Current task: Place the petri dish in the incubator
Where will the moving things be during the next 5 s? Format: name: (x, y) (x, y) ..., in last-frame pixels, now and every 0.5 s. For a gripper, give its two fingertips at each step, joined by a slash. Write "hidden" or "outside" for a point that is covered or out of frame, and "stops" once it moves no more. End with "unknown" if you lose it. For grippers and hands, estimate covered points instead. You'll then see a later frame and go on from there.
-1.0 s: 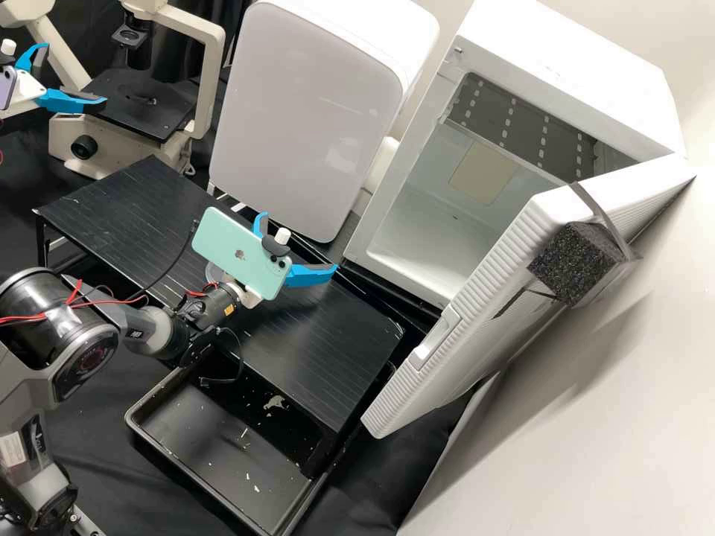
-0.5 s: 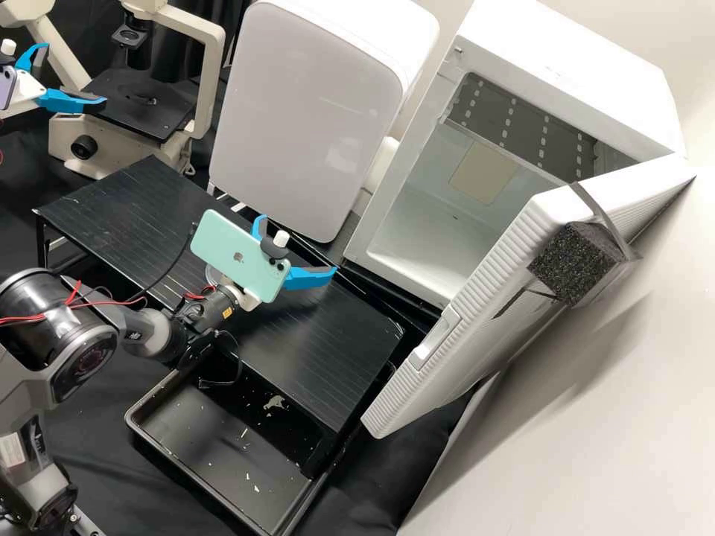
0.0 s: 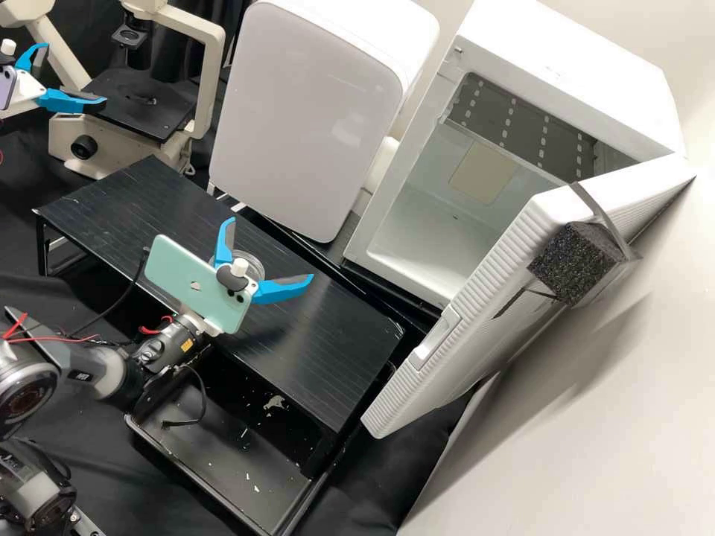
clear petri dish: (236, 275) (236, 275) (237, 275) (240, 275) (248, 278) (260, 282) (271, 286) (335, 277) (412, 265) (430, 265) (438, 265)
robot's right gripper: (308, 277)/(238, 226) (276, 288)/(204, 241) (276, 294)/(206, 250) (282, 292)/(227, 256) (283, 291)/(228, 255) (284, 293)/(230, 256) (293, 295)/(239, 258) (384, 323)/(339, 272) (443, 289)/(400, 239) (466, 288)/(426, 241) (473, 282)/(433, 237)

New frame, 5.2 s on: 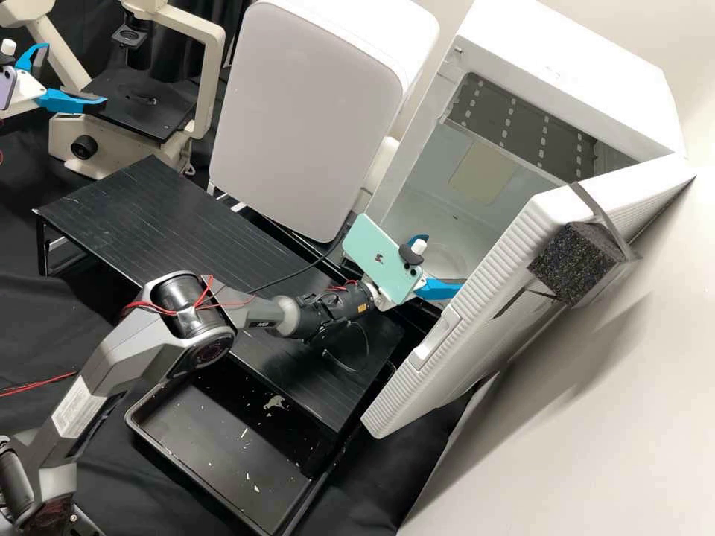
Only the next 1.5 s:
robot's right gripper: (473, 290)/(423, 236) (472, 289)/(422, 235) (467, 308)/(415, 247) (423, 335)/(373, 260)

